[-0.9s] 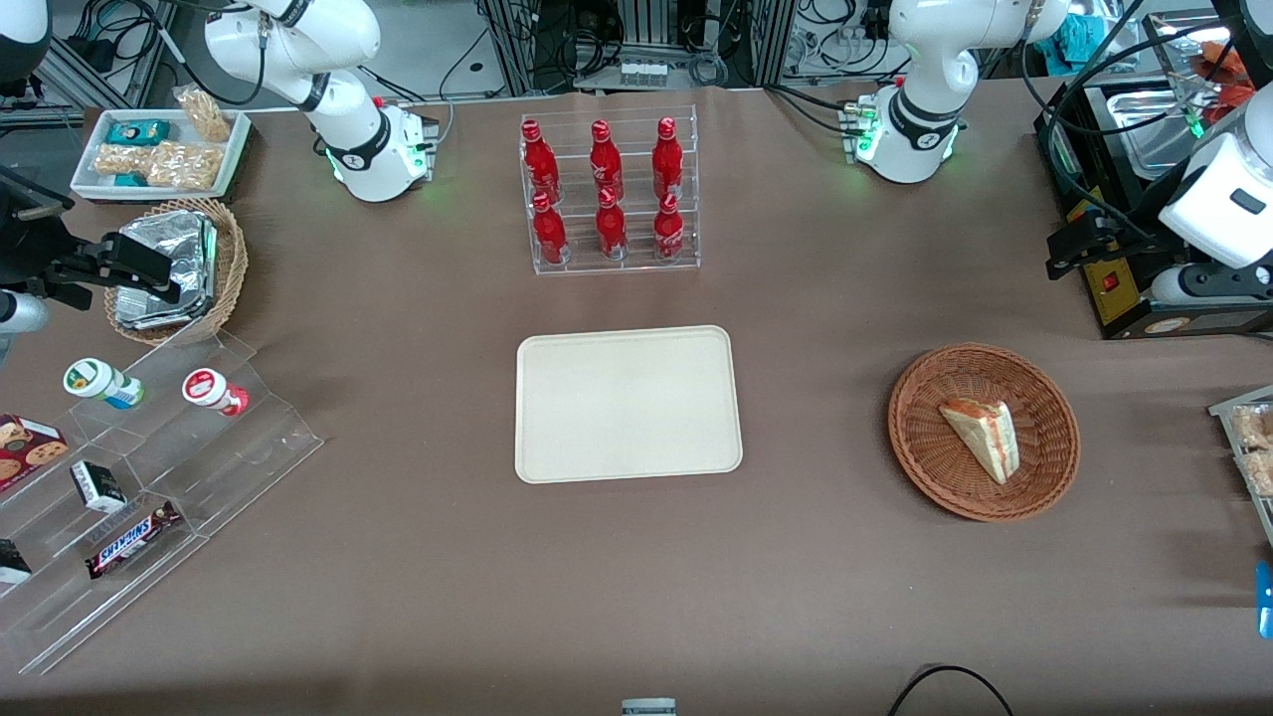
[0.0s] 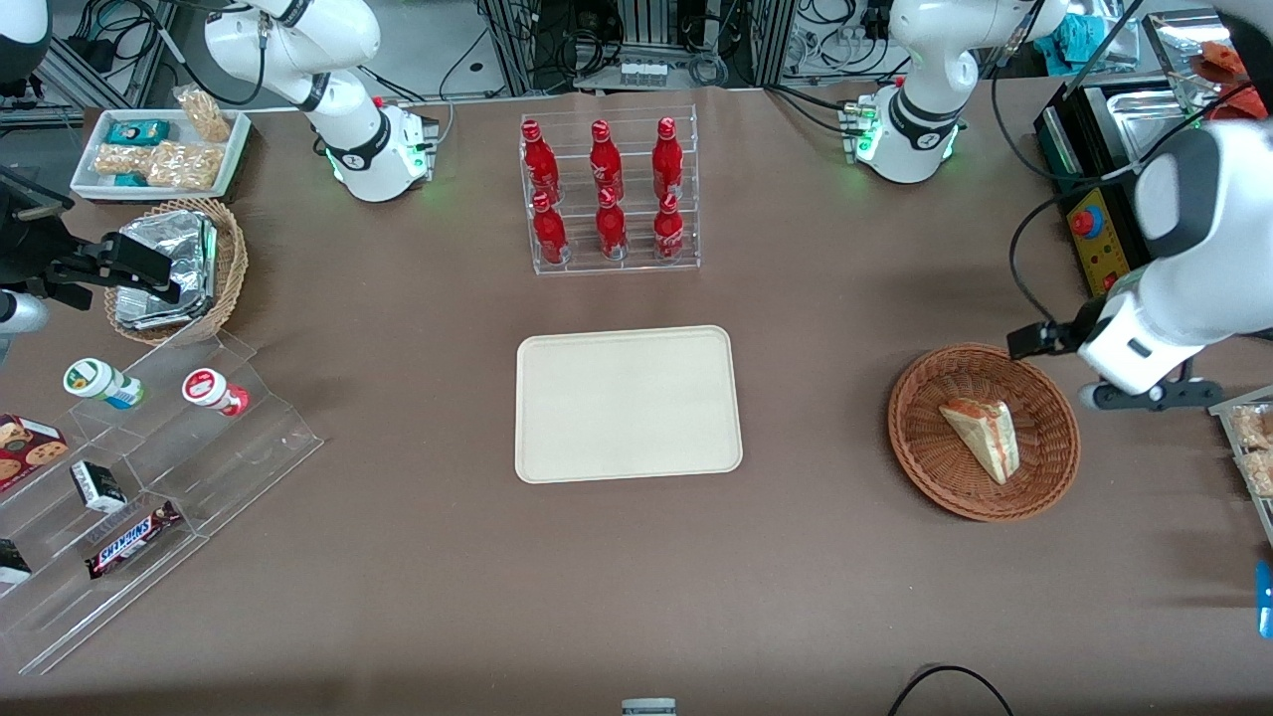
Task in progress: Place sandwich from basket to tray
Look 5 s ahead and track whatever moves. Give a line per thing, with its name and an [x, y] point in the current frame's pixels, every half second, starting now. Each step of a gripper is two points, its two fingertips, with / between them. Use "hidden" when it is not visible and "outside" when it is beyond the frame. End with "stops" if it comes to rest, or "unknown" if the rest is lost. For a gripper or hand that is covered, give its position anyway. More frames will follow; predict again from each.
triangular sandwich: [985, 436] [985, 436] [985, 436] [985, 436] [983, 425] [876, 420] [719, 421] [653, 420] [627, 422] [617, 417] [617, 414]
gripper: [1015, 354]/[1083, 350] [993, 393]/[1049, 382] [991, 429]/[1022, 391] [973, 442]/[997, 407] [979, 414]/[989, 406] [888, 393]/[897, 393] [722, 377]/[731, 377] [640, 383]/[648, 381] [623, 389]/[631, 387] [605, 394]/[623, 391] [606, 390]/[662, 376]

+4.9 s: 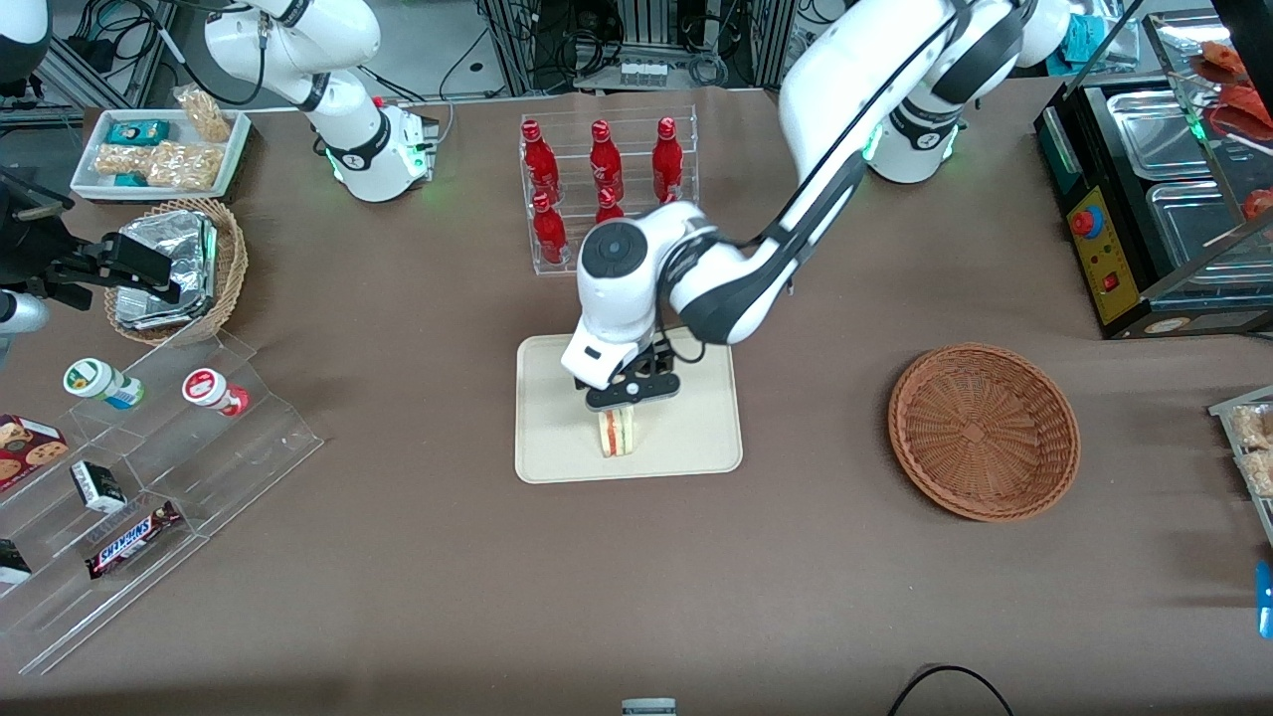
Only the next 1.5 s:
gripper: [599, 392]/[648, 382] [690, 402]/[749, 381] [809, 385]/[873, 371] [944, 318]/[1019, 318]

